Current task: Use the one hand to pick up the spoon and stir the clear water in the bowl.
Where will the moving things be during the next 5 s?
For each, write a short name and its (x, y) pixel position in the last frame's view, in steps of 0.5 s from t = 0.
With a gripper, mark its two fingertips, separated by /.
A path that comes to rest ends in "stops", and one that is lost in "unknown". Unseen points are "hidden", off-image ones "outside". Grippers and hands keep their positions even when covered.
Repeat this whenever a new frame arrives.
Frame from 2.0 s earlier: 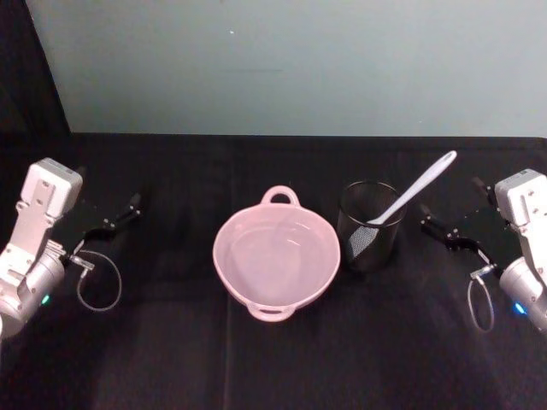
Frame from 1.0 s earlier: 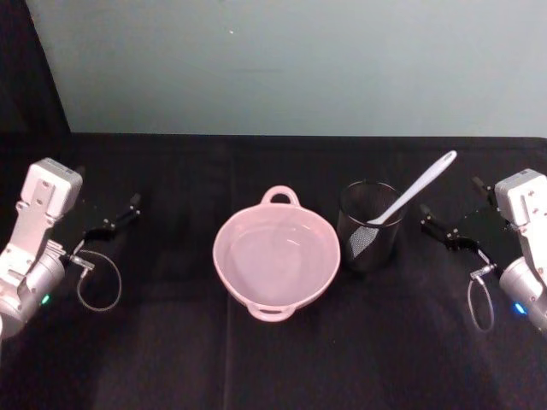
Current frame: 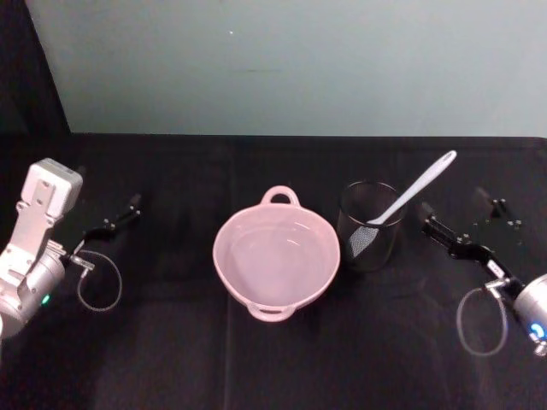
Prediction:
white spatula spoon: (400, 204) (400, 204) (400, 204) (399, 204) (397, 203) (393, 196) (386, 176) (374, 149) (322, 141) (301, 179) (296, 212)
robot's right gripper: (423, 211)/(475, 195) (411, 179)/(458, 182) (400, 169)/(444, 178) (406, 169)/(438, 176) (417, 172)/(429, 175) (421, 174)/(427, 175) (409, 148)/(415, 147) (390, 119)/(397, 115) (342, 94)/(349, 88) (294, 154)/(300, 148) (302, 184)/(307, 179)

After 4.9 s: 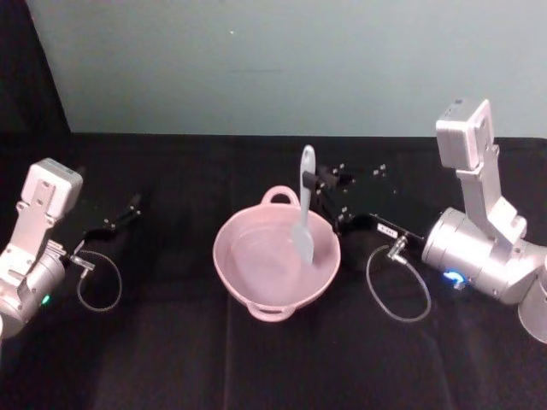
white spatula spoon: (304, 207) (262, 233) (261, 203) (288, 210) (272, 227) (250, 216) (288, 203) (270, 228) (254, 216) (282, 199) (289, 214)
robot's right gripper: (306, 178)/(311, 172) (265, 206)/(270, 200) (260, 178)/(265, 173) (295, 175)/(300, 170) (271, 208)/(276, 203) (248, 191)/(254, 186) (289, 170)/(295, 165) (282, 204)/(288, 199) (249, 196)/(255, 192) (288, 170)/(294, 166) (295, 190)/(301, 186)

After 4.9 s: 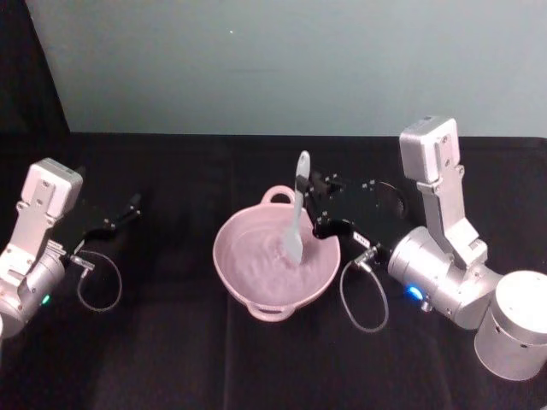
white spatula spoon: (297, 209) (254, 232) (270, 206) (286, 207) (271, 226) (272, 220) (296, 199) (287, 206) (256, 231) (259, 213) (294, 202)
robot's right gripper: (299, 184)/(305, 180) (258, 207)/(264, 203) (264, 177)/(270, 173) (292, 178)/(298, 174) (278, 203)/(284, 198) (250, 195)/(256, 191) (288, 164)/(295, 160) (314, 182)/(321, 178) (263, 211)/(269, 207) (254, 186)/(261, 182) (297, 172)/(303, 168)

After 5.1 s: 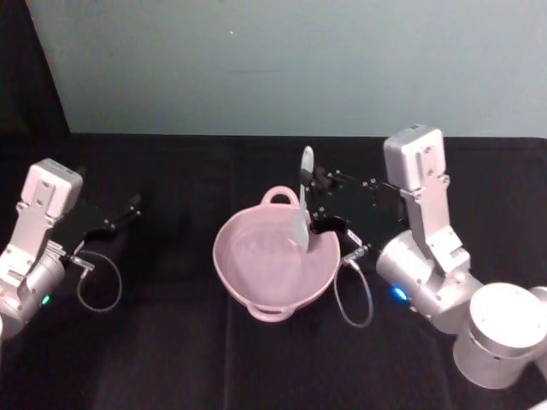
white spatula spoon: (303, 201) (274, 236) (261, 217) (280, 208) (281, 229) (275, 229) (282, 206) (299, 197) (292, 219) (254, 223) (264, 208)
robot's right gripper: (303, 176)/(310, 172) (280, 208)/(286, 204) (248, 203)/(254, 199) (283, 177)/(290, 173) (291, 202)/(298, 197) (246, 216)/(252, 211) (256, 180)/(263, 175) (305, 166)/(312, 162) (293, 193)/(300, 189) (240, 207)/(247, 203) (263, 175)/(269, 172)

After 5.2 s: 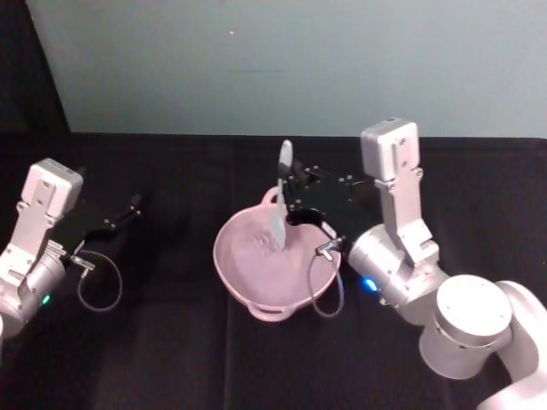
white spatula spoon: (280, 196) (292, 219) (260, 224) (277, 209) (301, 203) (323, 188) (362, 167) (411, 150) (415, 170) (406, 189) (403, 197)
robot's right gripper: (282, 170)/(288, 166) (297, 191)/(303, 187) (258, 205)/(265, 201) (276, 178)/(283, 175) (312, 182)/(319, 178) (335, 164)/(343, 162) (377, 129)/(384, 128) (447, 112)/(454, 113) (443, 142)/(450, 144) (435, 161)/(441, 163) (429, 173)/(435, 175)

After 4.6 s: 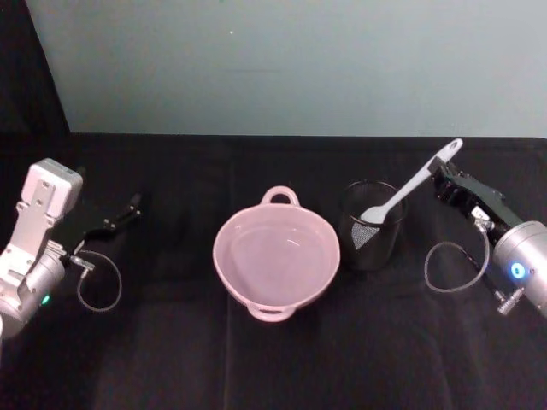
white spatula spoon: (404, 193) (402, 198) (401, 203) stops
robot's right gripper: (434, 165)/(439, 166) (430, 175)/(436, 176) (429, 180)/(435, 182) (428, 180)/(433, 182) (428, 180)/(434, 182) (417, 175)/(441, 183) (407, 178)/(450, 190) (418, 203)/(469, 205) (458, 229)/(518, 224) (460, 235)/(521, 228) (457, 237)/(517, 231)

